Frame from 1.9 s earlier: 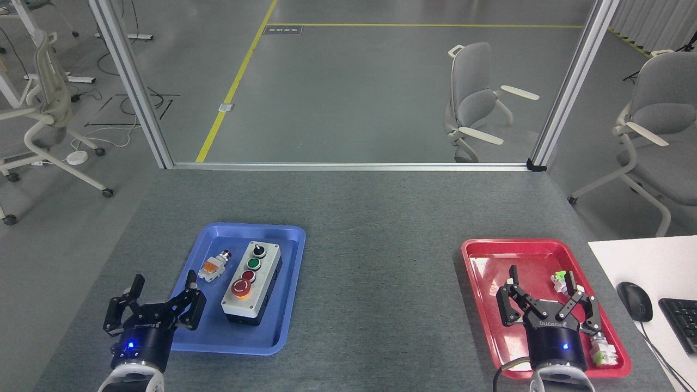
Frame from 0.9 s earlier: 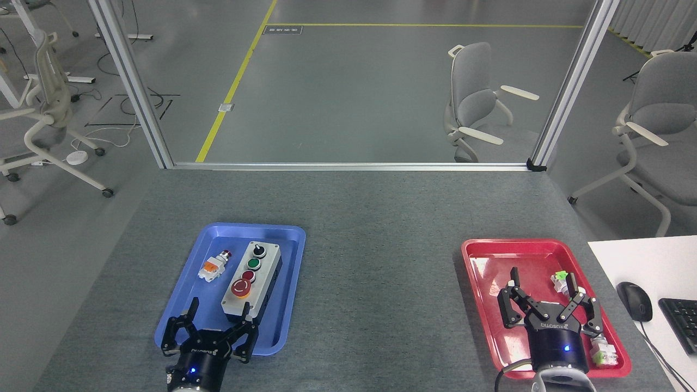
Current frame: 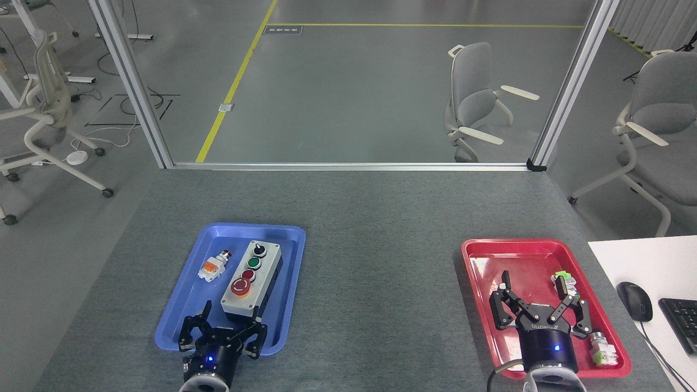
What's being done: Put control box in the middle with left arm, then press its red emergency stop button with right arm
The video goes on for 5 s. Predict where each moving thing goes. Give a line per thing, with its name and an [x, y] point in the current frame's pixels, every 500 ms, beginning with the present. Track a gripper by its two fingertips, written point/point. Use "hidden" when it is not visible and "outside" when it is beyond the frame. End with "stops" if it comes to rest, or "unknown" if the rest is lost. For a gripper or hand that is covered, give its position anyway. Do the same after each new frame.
grey control box with buttons: [252, 283] [253, 281] [255, 278] [258, 262] [312, 243] [372, 260] [393, 283] [398, 291] [394, 298] stops
robot's left gripper: [209, 303]/[252, 306] [217, 297]/[259, 300] [236, 283]/[262, 285] [254, 273]/[254, 273] [280, 240]/[280, 240] [373, 266]/[373, 266] [385, 286]/[385, 286] [389, 293]/[391, 294] [369, 289]/[404, 312] [350, 314]/[386, 338] [283, 305]/[324, 326]
robot's right gripper: [556, 277]/[507, 273] [556, 273]/[507, 269] [557, 272]/[508, 268] [559, 273]/[510, 269] [558, 269]/[509, 265] [562, 267]/[513, 263] [561, 263]/[512, 260] [556, 262]/[507, 259] [553, 262]/[504, 260] [537, 256]/[502, 257] [465, 264]/[465, 264]

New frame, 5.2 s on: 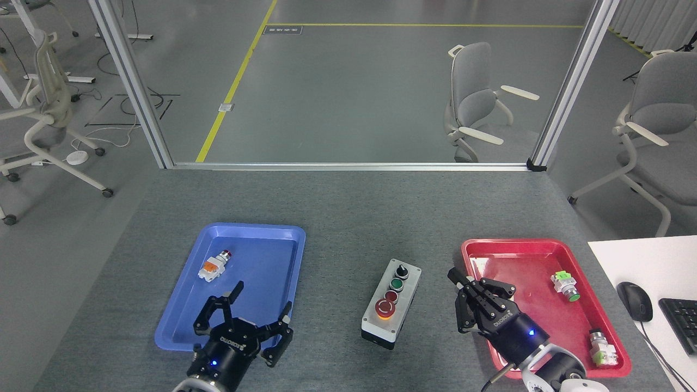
robot's left gripper: [241, 283]/[285, 300] [131, 246]/[176, 238] [115, 247]/[160, 236] [113, 244]/[158, 234] [133, 261]/[177, 254] [168, 282]/[209, 274] stops
robot's right gripper: [450, 272]/[450, 272] [394, 282]/[394, 282] [392, 294]/[392, 294] [389, 304]/[389, 304] [394, 289]/[394, 289] [380, 305]/[380, 305] [386, 309]/[380, 313] [507, 221]/[473, 226] [543, 249]/[501, 244] [539, 273]/[495, 266] [543, 275]/[497, 267]

